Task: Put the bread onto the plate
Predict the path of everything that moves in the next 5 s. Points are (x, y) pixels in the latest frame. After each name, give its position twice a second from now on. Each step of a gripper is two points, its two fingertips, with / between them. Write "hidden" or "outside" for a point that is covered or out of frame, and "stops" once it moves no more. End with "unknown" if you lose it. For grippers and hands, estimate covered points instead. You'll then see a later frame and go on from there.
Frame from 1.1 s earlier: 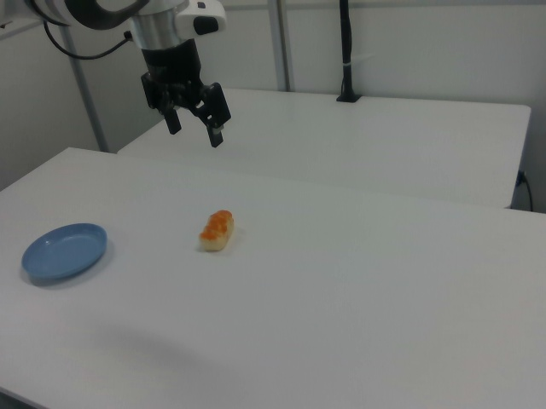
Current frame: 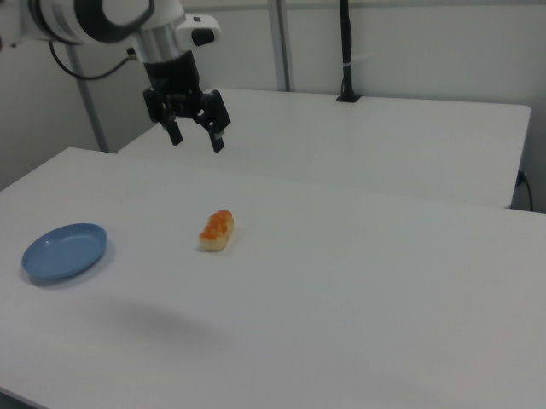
golden bread roll: (217, 231) (217, 231) (217, 231) (217, 231) (181, 221) (131, 211) (106, 224) (80, 238) (60, 249) stops
gripper: (218, 149)/(180, 144) (240, 177)/(205, 171) (224, 215)/(195, 208) (226, 233)/(199, 228) (202, 227)/(189, 226) (126, 211)/(113, 210) (80, 236)/(69, 234) (62, 248)/(52, 246) (70, 240)/(49, 233) (111, 187)/(92, 177) (170, 155)/(145, 142)

